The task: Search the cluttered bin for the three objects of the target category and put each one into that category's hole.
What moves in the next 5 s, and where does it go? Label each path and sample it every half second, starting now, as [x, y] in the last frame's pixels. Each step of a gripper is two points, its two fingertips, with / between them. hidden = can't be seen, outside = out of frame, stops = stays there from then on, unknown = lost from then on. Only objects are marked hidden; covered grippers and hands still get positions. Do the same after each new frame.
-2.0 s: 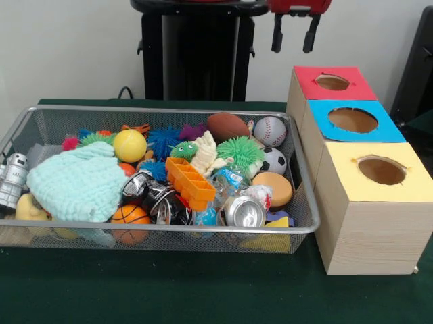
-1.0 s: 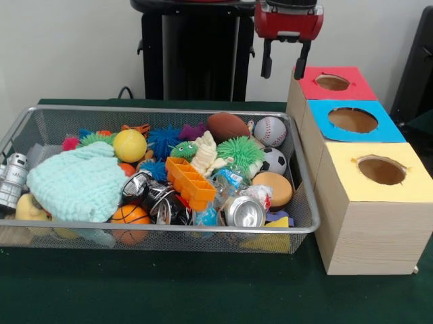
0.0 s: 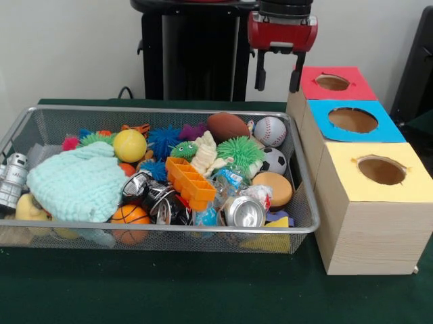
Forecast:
gripper: [286, 90]/[261, 89] [294, 100]/[269, 99] [296, 113]/[271, 110] [293, 122]/[267, 118] [268, 145]/[241, 141] [262, 166]/[236, 162] [266, 178]/[240, 173] [267, 190]/[242, 185] [279, 195]/[254, 190] [278, 192]/[253, 186] [277, 189]/[251, 183]

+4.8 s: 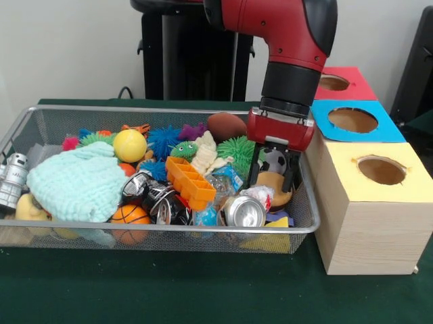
crumpled colorful paper wrapper: [257, 202] [256, 202] [252, 202] [251, 201] [261, 193] [287, 165] [319, 135] [351, 107] [368, 100] [368, 112] [370, 128]
gripper: [278, 188]/[253, 182] [270, 194]/[245, 187] [261, 204]/[236, 197] [242, 204]/[241, 203] [252, 193]/[251, 192] [280, 160]/[279, 159] [307, 129]/[306, 129] [340, 104]/[339, 104] [362, 94]/[361, 94] [357, 108]/[356, 108] [360, 125]/[359, 125]

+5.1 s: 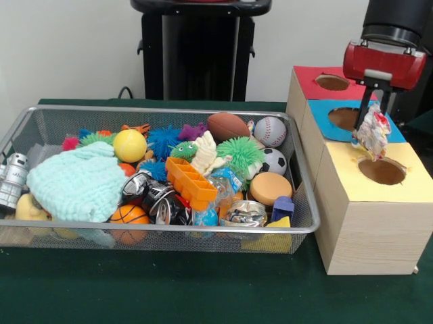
crumpled colorful paper wrapper: [372, 132] [383, 144] [389, 157] [391, 161] [394, 158] [398, 153] [398, 153] [394, 154] [395, 154] [399, 154] [393, 156]
gripper: [362, 129]/[361, 129] [374, 142]/[373, 142] [378, 152]/[377, 151] [381, 160]/[380, 160] [388, 153]/[387, 153] [387, 146]/[386, 146] [388, 149]/[387, 148] [385, 150]/[384, 150] [386, 151]/[386, 151] [389, 152]/[389, 151] [384, 152]/[383, 152]

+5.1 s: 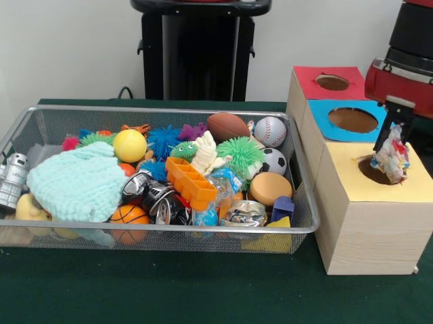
crumpled colorful paper wrapper: [391, 156] [380, 167] [383, 176] [390, 177] [392, 174] [393, 172] [387, 169] [379, 167] [380, 171] [378, 178] hidden
gripper: [382, 152]/[381, 152] [370, 165]/[369, 165] [370, 177]/[369, 177] [378, 180]/[377, 179] [381, 176]/[380, 175] [384, 175]/[383, 174] [376, 167]/[375, 166] [366, 165]/[365, 165] [366, 170]/[366, 170] [363, 179]/[362, 178] [359, 195]/[355, 193]

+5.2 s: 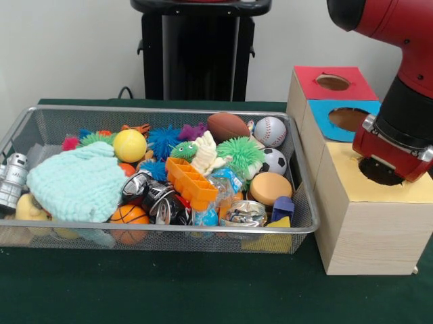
gripper: [368, 201]/[353, 192] [371, 203]/[353, 192] [361, 197]/[361, 197] [361, 197]/[361, 197] [375, 190]/[375, 190] [392, 168]/[392, 168] [424, 140]/[424, 140] [425, 117]/[425, 117] [383, 120]/[383, 120] [323, 104]/[323, 104] [279, 96]/[279, 96]

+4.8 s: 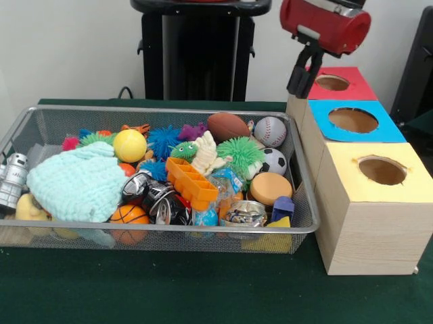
crushed silver can: [244, 219] [244, 219] [244, 219] [244, 219] [244, 219] [245, 219] [246, 219] [247, 219] [249, 219] [252, 219] [253, 219]
brown toy football: [228, 128] [228, 128] [228, 128] [228, 128] [228, 128] [226, 129] [225, 130] [223, 130] [214, 131] [191, 133] [173, 138]
green spiky ball: [240, 157] [240, 157] [240, 157] [240, 157] [240, 157] [240, 159] [239, 159] [238, 160] [231, 161] [211, 166] [198, 169]
orange plastic building block: [191, 183] [191, 183] [191, 183] [191, 183] [191, 183] [191, 183] [191, 183] [191, 183] [186, 182] [179, 183] [175, 183]
cream plush toy: [206, 155] [206, 155] [206, 155] [206, 155] [206, 155] [206, 156] [206, 157] [205, 157] [200, 158] [180, 157] [168, 158]
green googly-eyed toy: [183, 151] [183, 151] [183, 151] [183, 151] [183, 151] [182, 152] [181, 153] [180, 153] [170, 153] [145, 149] [138, 149]
yellow ball: [129, 146] [129, 146] [129, 146] [129, 146] [129, 146] [129, 146] [129, 146] [129, 146] [129, 145] [124, 141] [122, 140]
gripper: [292, 91]/[292, 91] [267, 111]/[267, 111] [275, 132]/[275, 132] [276, 140]/[276, 140] [261, 138]/[261, 138] [251, 146]/[251, 146] [249, 148]/[249, 148] [247, 150]/[247, 150] [235, 153]/[235, 153] [206, 162]/[206, 162] [179, 170]/[179, 170]

